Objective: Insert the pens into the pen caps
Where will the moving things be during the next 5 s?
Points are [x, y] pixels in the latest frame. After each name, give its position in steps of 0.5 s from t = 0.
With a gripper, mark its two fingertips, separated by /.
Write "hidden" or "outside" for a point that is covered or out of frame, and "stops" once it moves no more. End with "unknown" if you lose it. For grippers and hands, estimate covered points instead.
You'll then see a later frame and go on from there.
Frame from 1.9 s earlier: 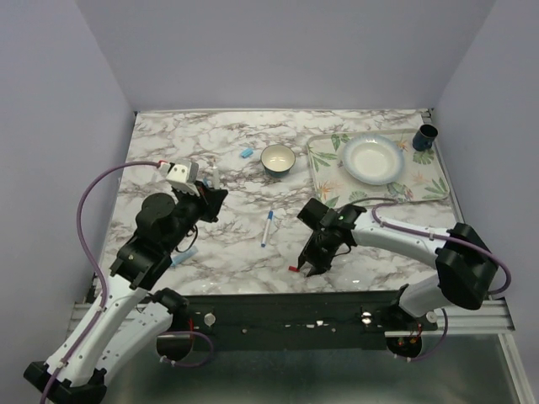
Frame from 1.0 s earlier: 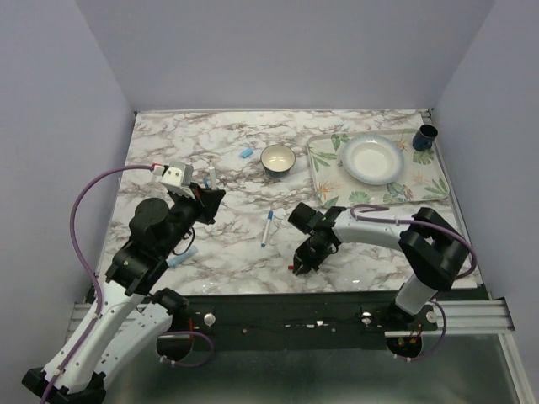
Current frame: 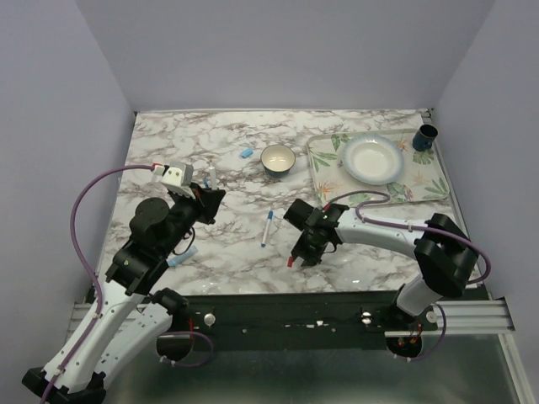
red pen cap: [290, 262] [290, 262] [290, 262] [290, 262] [290, 262] [292, 255] hidden [270, 156] [262, 167] [258, 176] [258, 180]
white pen with red tip: [213, 180] [212, 180] [212, 180] [212, 180] [212, 180] [214, 180] [238, 194] [251, 201] stops
robot's left gripper: [222, 189]/[222, 189] [221, 189]/[222, 189] [221, 189]/[222, 189] [221, 189]/[222, 189] [221, 189]/[222, 189] [223, 189]/[223, 190] [247, 203]/[247, 204] [261, 216]/[262, 216] stops
robot's right gripper: [296, 259]/[303, 263] [286, 255]/[293, 259] [289, 256]/[296, 259] [288, 258]/[295, 260] [290, 261]/[292, 261] [293, 253]/[294, 253] [282, 198]/[283, 198] [276, 154]/[276, 153] [258, 170]/[259, 169] [257, 175]/[257, 174] [257, 179]/[257, 179]

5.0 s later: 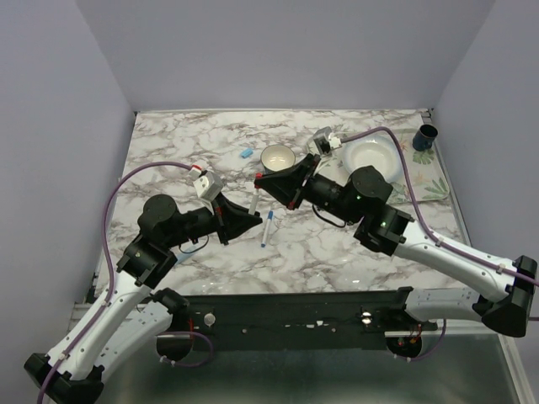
red pen cap: [258, 180] [257, 188] [256, 189] [252, 190] [253, 193] [253, 194] [256, 196] [256, 199] [255, 201] [250, 206] [250, 212]
white pen with red tip: [253, 203] [253, 205] [253, 206] [249, 206] [250, 208] [251, 209] [254, 211] [254, 214] [254, 217] [251, 222] [252, 227]
robot's left gripper: [261, 216]/[262, 217] [261, 218]/[262, 218] [261, 219]/[261, 219] [259, 217]/[259, 218] [260, 219]/[261, 220] [260, 220]/[261, 220] [262, 224]/[262, 224] [263, 222]/[264, 222] [262, 228]/[263, 229] [262, 233]/[262, 233] [262, 238]/[262, 238]
robot's right gripper: [257, 179]/[257, 179] [256, 187]/[256, 187] [254, 196]/[257, 190] [250, 196]/[258, 181] [246, 191]/[253, 177] [247, 190]/[248, 186] [251, 193]/[251, 193] [248, 192]/[248, 192] [247, 199]/[247, 199] [241, 206]/[241, 206] [245, 213]/[245, 213]

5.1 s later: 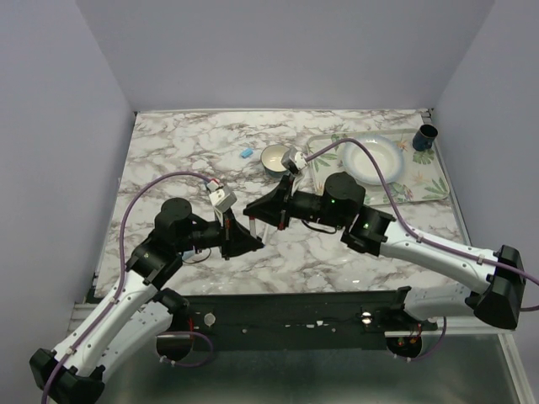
red pen cap: [251, 213] [253, 212] [240, 184] [262, 193] hidden hidden hidden [289, 221] stops
white pen with red tip: [253, 228] [255, 227] [246, 200] [264, 208] [280, 223] [285, 233] [285, 236] stops
robot's left gripper: [262, 239]/[262, 239] [263, 241]/[263, 242] [259, 210]/[259, 210] [258, 214]/[259, 214] [290, 234]/[291, 234] [284, 244]/[286, 245] [279, 243]/[289, 244] [221, 199]/[244, 181] [177, 246]/[181, 218] [183, 269]/[184, 243] [184, 270]/[186, 247]
robot's right gripper: [245, 214]/[245, 214] [248, 216]/[248, 216] [254, 218]/[268, 206] [303, 208]/[322, 198] [333, 221]/[350, 212] [335, 223]/[353, 214] [333, 224]/[351, 216] [329, 228]/[348, 220] stops

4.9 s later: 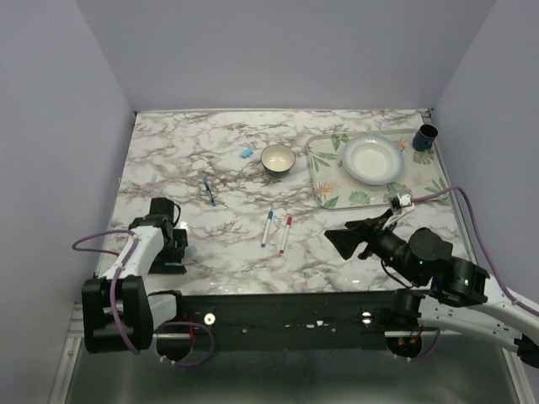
light blue highlighter: [182, 257] [182, 257] [185, 243] [223, 193] [237, 198] [235, 199] [234, 200] stops
robot's left gripper: [184, 270]/[186, 246] [187, 261]/[189, 250] [189, 242]/[191, 237] [229, 197]/[231, 195] [242, 202]/[244, 201] [241, 205]/[243, 204] stops
robot's right gripper: [326, 230]/[345, 222] [326, 230]/[345, 223] [321, 232]/[340, 224] [287, 234]/[306, 226] [249, 226]/[263, 214] [235, 221]/[246, 210] [235, 219]/[245, 209] [236, 218]/[243, 211] [236, 221]/[244, 213] [236, 222]/[243, 216] [240, 215]/[240, 215]

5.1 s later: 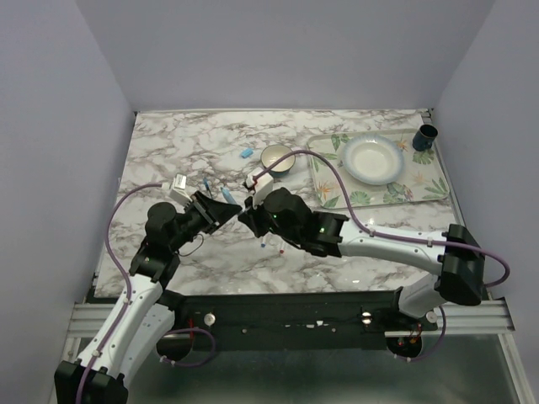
light blue highlighter: [232, 202] [241, 209] [242, 209] [243, 209] [267, 203] [307, 193] [344, 186] [349, 187] [354, 187] [358, 185] [350, 188]
light blue highlighter cap: [246, 153] [246, 153] [246, 153] [246, 153] [246, 153] [246, 153] [246, 153] [246, 153] [246, 153] [245, 156] [242, 166]
robot's left gripper: [237, 207]/[240, 205] [240, 201]/[243, 199] [244, 197]/[245, 199] [245, 201]/[245, 201] [245, 202]/[245, 204] [236, 178]/[251, 178] [225, 136]/[243, 144] [238, 138]/[252, 146] [241, 143]/[254, 151] [243, 151]/[248, 155] [242, 169]/[242, 169]
robot's right gripper: [242, 216]/[242, 216] [251, 223]/[251, 223] [250, 224]/[250, 224] [242, 228]/[246, 223] [238, 229]/[238, 228] [287, 196]/[288, 196] [331, 199]/[332, 198] [337, 201]/[338, 201] [343, 198]/[344, 198] stops

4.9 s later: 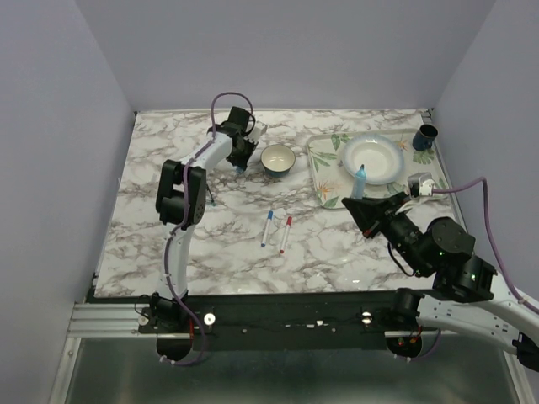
light blue highlighter: [358, 185] [321, 199] [280, 215] [266, 213] [256, 210] [254, 210] [252, 211] [248, 208] [245, 205] [242, 200] [241, 192]
light blue highlighter cap: [241, 168] [247, 157] [257, 175] [245, 176] [245, 179] [243, 182] [241, 182] [240, 184] [239, 185] [236, 182] [234, 175]
robot's left gripper: [242, 167]/[242, 167] [249, 154]/[249, 154] [257, 171]/[257, 171] [245, 173]/[245, 173] [245, 177]/[245, 177] [243, 179]/[243, 179] [242, 179]/[242, 179] [242, 180]/[242, 180] [239, 184]/[239, 184] [239, 182]/[239, 182] [236, 175]/[236, 175]
robot's right gripper: [347, 197]/[348, 196] [314, 212]/[315, 212] [278, 228]/[279, 228] [264, 227]/[265, 226] [255, 224]/[256, 224] [253, 224]/[254, 223] [252, 226]/[253, 226] [249, 225]/[250, 224] [246, 221]/[247, 221] [245, 214]/[246, 214] [243, 204]/[245, 204]

